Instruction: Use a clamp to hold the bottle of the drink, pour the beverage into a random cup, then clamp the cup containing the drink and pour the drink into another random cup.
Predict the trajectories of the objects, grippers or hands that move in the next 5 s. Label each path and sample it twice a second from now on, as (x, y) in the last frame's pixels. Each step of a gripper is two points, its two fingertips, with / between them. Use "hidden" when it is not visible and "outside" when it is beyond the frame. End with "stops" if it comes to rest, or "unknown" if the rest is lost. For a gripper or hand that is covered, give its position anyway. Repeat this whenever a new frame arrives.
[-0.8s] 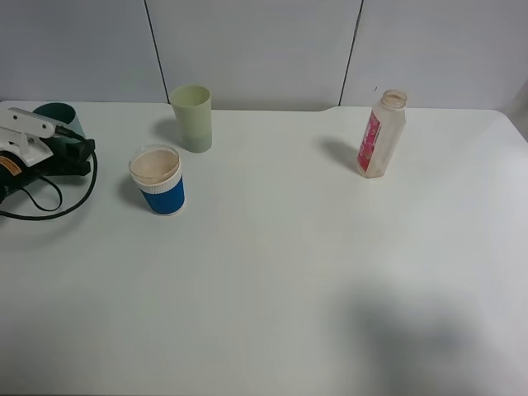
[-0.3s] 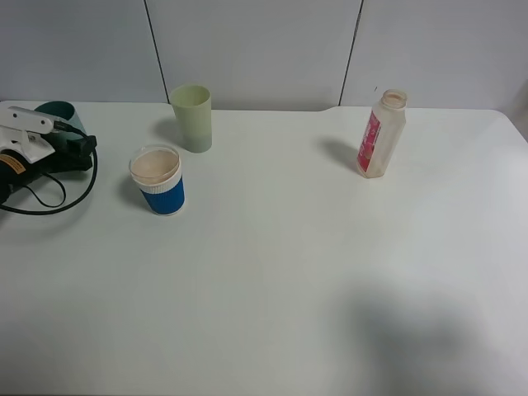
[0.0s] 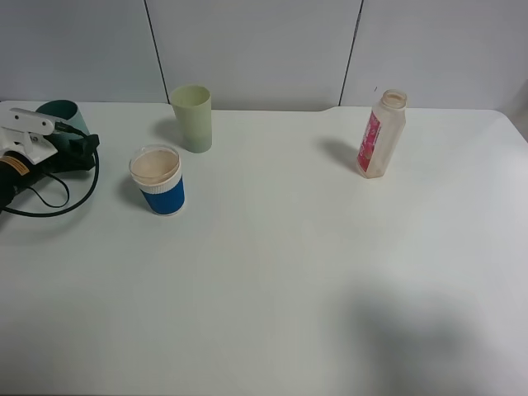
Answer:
black gripper: (97, 141)/(65, 133) (97, 140)/(62, 132) (98, 135)/(56, 129) (96, 123)/(48, 121) (83, 91)/(34, 94) (64, 52)/(13, 57) (28, 12)/(0, 19) outside outside outside outside

